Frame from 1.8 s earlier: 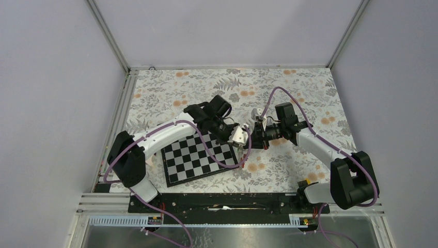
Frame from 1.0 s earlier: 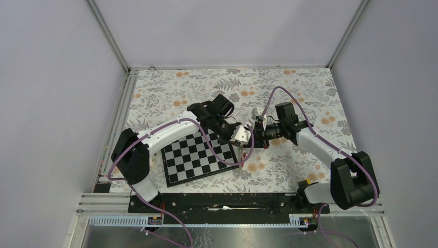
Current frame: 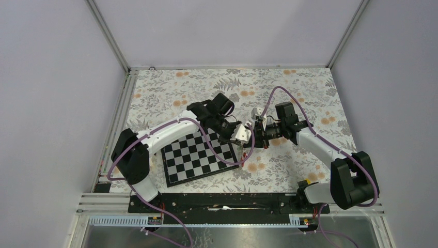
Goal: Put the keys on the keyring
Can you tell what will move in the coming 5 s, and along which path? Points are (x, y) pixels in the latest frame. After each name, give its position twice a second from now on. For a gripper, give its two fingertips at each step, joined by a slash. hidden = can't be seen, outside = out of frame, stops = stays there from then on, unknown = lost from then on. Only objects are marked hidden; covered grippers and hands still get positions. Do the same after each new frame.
robot's left gripper: (240, 145)/(240, 145) (240, 144)/(240, 145) (241, 142)/(241, 142) (237, 145)/(237, 146) (237, 146)/(237, 146) (238, 144)/(238, 144) (238, 144)/(238, 145) (237, 142)/(237, 142) (238, 137)/(238, 137) stops

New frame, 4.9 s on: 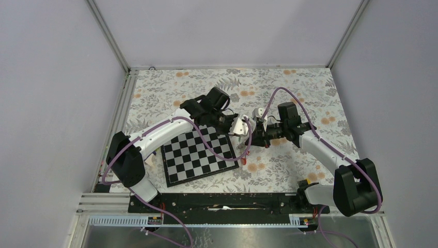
robot's left gripper: (240, 136)/(240, 136) (241, 139)/(241, 139) (241, 142)/(241, 142) (240, 144)/(240, 144) (240, 143)/(240, 143) (239, 144)/(239, 144) (239, 143)/(239, 143) (239, 143)/(239, 143) (240, 141)/(240, 142) (240, 141)/(240, 142) (238, 133)/(236, 144)

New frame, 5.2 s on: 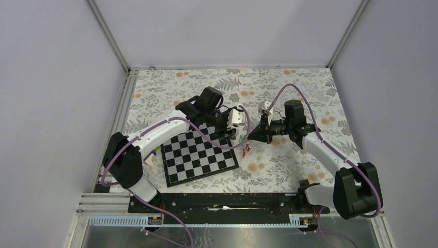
metal keyring: (246, 139) (246, 138) (246, 136) (246, 136) (245, 137) (243, 138) (244, 136) (244, 136) (243, 134) (242, 128) (242, 129)
key with red tag: (246, 149) (246, 148) (245, 147) (246, 147) (245, 148) (242, 149) (243, 146) (244, 147) (243, 145) (241, 141) (241, 142)
robot's left gripper: (238, 127)/(236, 139) (245, 129)/(245, 135) (246, 131)/(246, 135) (246, 133)/(245, 135) (246, 136)/(246, 136) (242, 137)/(242, 137) (243, 134)/(243, 134) (243, 135)/(243, 135) (244, 133)/(244, 136) (238, 117)/(238, 126) (239, 126)/(239, 129)
robot's right gripper: (247, 137)/(247, 137) (246, 133)/(246, 133) (247, 134)/(247, 134) (247, 134)/(247, 134) (247, 135)/(247, 135) (247, 133)/(248, 125) (245, 135)/(245, 130) (245, 133)/(245, 132) (245, 133)/(245, 133) (243, 124)/(243, 124) (243, 126)/(243, 126)

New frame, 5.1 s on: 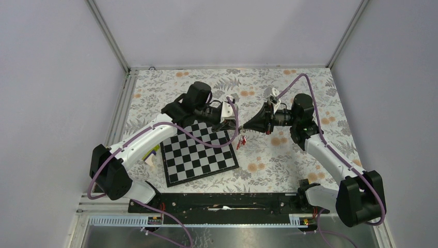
robot's left gripper: (239, 127)/(238, 129) (238, 131)/(238, 131) (239, 132)/(238, 137) (239, 129)/(238, 135) (242, 128)/(242, 133) (243, 125)/(243, 131) (243, 126)/(242, 132) (243, 132)/(243, 132) (239, 134)/(239, 134) stops
robot's right gripper: (243, 126)/(243, 126) (243, 125)/(243, 125) (243, 125)/(243, 125) (243, 127)/(243, 127) (243, 129)/(243, 129) (243, 129)/(243, 129) (243, 130)/(243, 130) (243, 130)/(243, 130) (243, 132)/(244, 128) (242, 134)/(243, 129) (240, 135)/(240, 133)

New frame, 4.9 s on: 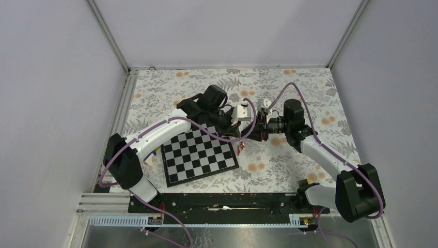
robot's left gripper: (240, 136)/(240, 136) (240, 136)/(240, 136) (238, 126)/(238, 135) (233, 117)/(234, 129) (234, 120)/(233, 132) (235, 127)/(234, 136) (238, 132)/(236, 140) (238, 136)/(237, 137) (238, 138)/(238, 138) (238, 132)/(236, 140) (240, 133)/(239, 138)

